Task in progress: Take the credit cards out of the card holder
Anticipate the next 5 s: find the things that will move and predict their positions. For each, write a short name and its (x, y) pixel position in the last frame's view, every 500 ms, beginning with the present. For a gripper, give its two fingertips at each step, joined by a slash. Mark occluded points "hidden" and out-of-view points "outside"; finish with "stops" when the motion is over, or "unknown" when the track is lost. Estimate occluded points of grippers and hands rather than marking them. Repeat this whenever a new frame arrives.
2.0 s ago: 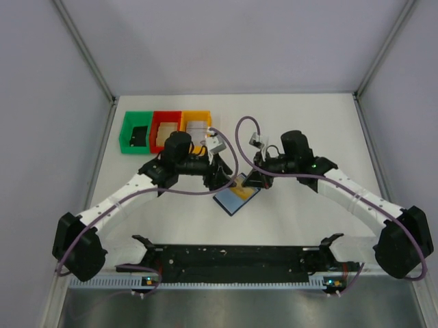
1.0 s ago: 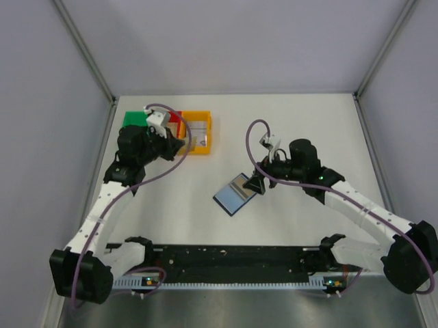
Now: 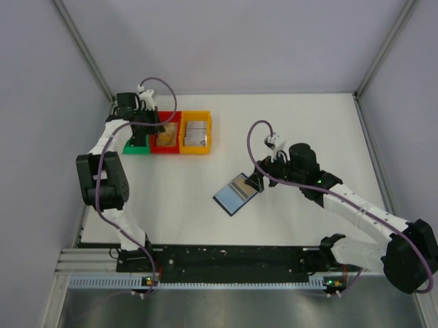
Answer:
robot's left gripper: (164, 130)/(164, 130) (164, 135)/(169, 135) (145, 120)/(158, 120) (149, 125)/(167, 125) (156, 138)/(171, 136) (167, 136)/(171, 134) (160, 134)/(163, 133) (166, 132)/(177, 129) (214, 181)/(222, 181) (222, 192)/(227, 192) (221, 195)/(225, 196)
robot's right gripper: (245, 181)/(259, 170) (246, 180)/(260, 170) (249, 181)/(264, 172) (254, 183)/(271, 177) (254, 184)/(271, 178) (251, 182)/(267, 175) (251, 182)/(267, 174) (248, 190)/(263, 183) (244, 186)/(256, 181) (244, 187)/(254, 184) (245, 189)/(252, 186)

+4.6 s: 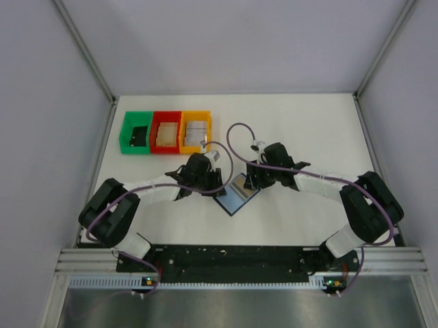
robot's left gripper: (222, 193)/(227, 193) (222, 196)/(225, 196) (222, 197)/(226, 197) (219, 195)/(223, 196) (213, 191)/(217, 191) (218, 200)/(223, 200) (218, 199)/(222, 199) (220, 199)/(222, 200) (216, 194)/(221, 194) (190, 194)/(204, 191) (177, 192)/(193, 187)
robot's right gripper: (245, 187)/(253, 184) (245, 189)/(252, 187) (242, 191)/(245, 190) (234, 191)/(236, 190) (232, 196)/(234, 195) (233, 196)/(237, 194) (233, 197)/(237, 196) (234, 200)/(236, 199) (235, 198)/(240, 195) (228, 205)/(236, 195) (226, 209)/(232, 201)

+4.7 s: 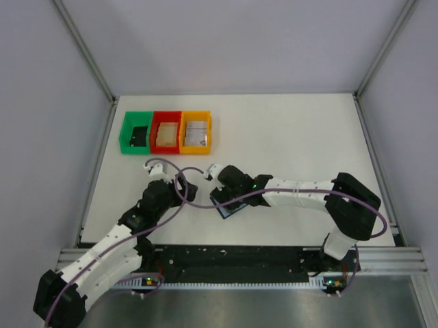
blue card holder: (233, 200) (233, 200) (233, 200) (233, 198) (233, 196) (233, 194) (233, 191) (233, 188) stops
robot's left gripper: (180, 191)/(197, 187) (177, 193)/(194, 189) (181, 197)/(197, 193) (183, 197)/(199, 194) (188, 196)/(203, 194) (190, 194)/(205, 193) (187, 193)/(202, 191) (186, 195)/(201, 192) (186, 194)/(201, 192) (191, 195)/(206, 194) (209, 189)/(221, 188)
robot's right gripper: (224, 206)/(231, 196) (225, 210)/(231, 201) (224, 211)/(230, 201) (225, 207)/(228, 204) (228, 202)/(228, 202) (228, 197)/(232, 192) (225, 203)/(229, 198) (225, 201)/(227, 199) (228, 196)/(228, 196) (230, 187)/(232, 185) (238, 173)/(244, 169)

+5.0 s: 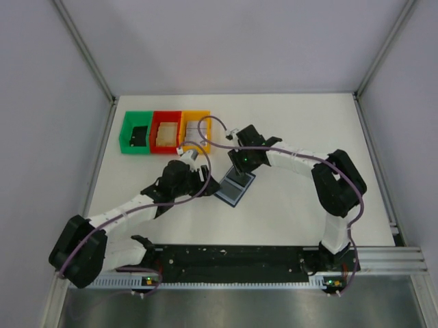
blue card holder: (234, 187) (230, 191) (225, 200) (222, 206) (222, 206) (222, 207) (222, 207) (222, 201) (222, 198) (223, 196) (224, 194)
black card: (239, 178) (235, 184) (232, 194) (230, 200) (230, 201) (230, 201) (228, 202) (228, 199) (229, 197) (230, 195) (230, 193)
robot's left gripper: (210, 188)/(222, 187) (216, 187)/(227, 186) (214, 193)/(223, 192) (217, 199)/(225, 195) (221, 202)/(228, 199) (223, 202)/(229, 199) (222, 202)/(222, 202) (223, 196)/(223, 196) (224, 194)/(224, 194) (222, 192)/(222, 192) (224, 190)/(224, 190)
robot's right gripper: (238, 174)/(244, 170) (237, 184)/(241, 182) (232, 193)/(236, 191) (230, 192)/(234, 191) (233, 194)/(234, 194) (233, 194)/(234, 194) (233, 197)/(233, 197) (233, 197)/(234, 197) (236, 194)/(236, 194) (236, 192)/(236, 192) (236, 189)/(236, 189)

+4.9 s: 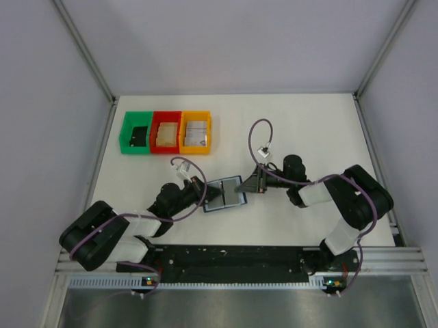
blue card holder: (224, 194) (223, 195) (226, 197) (230, 200) stops
black card: (231, 193) (229, 193) (222, 196) (215, 199) (216, 203) (217, 199) (218, 197) (217, 194) (223, 186) (232, 179) (232, 181)
robot's left gripper: (224, 190)/(224, 190) (223, 191)/(223, 191) (218, 189)/(218, 189) (209, 196)/(209, 196) (211, 198)/(211, 198) (211, 195)/(211, 195) (212, 193)/(212, 193) (212, 192)/(212, 192) (198, 174)/(209, 173) (202, 166)/(215, 179) (215, 181)/(220, 188)
robot's right gripper: (236, 189)/(236, 189) (236, 189)/(236, 189) (238, 189)/(238, 189) (242, 195)/(242, 195) (245, 191)/(255, 188) (223, 209)/(234, 191) (214, 215)/(223, 195) (220, 197)/(220, 197) (227, 180)/(227, 180) (233, 184)/(233, 184) (234, 184)/(234, 184)

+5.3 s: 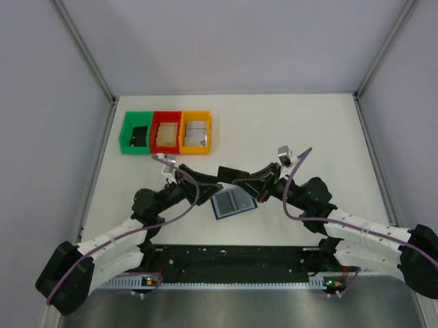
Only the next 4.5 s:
black card: (233, 176) (234, 175) (231, 178) (226, 181) (225, 200) (226, 208) (225, 199) (224, 183) (227, 173) (228, 173)
robot's left gripper: (220, 178)/(222, 185) (222, 178)/(223, 185) (224, 177)/(224, 177) (220, 175)/(220, 175) (221, 197)/(221, 197) (222, 202)/(222, 202) (218, 189)/(220, 196) (203, 167)/(212, 180) (215, 165)/(219, 176) (218, 169)/(220, 177)
robot's right gripper: (234, 179)/(234, 179) (234, 179)/(234, 179) (232, 183)/(232, 182) (234, 194)/(240, 182) (234, 202)/(236, 189) (226, 205)/(226, 198) (223, 199)/(223, 199) (227, 180)/(227, 180) (230, 172)/(230, 172) (230, 172)/(230, 172)

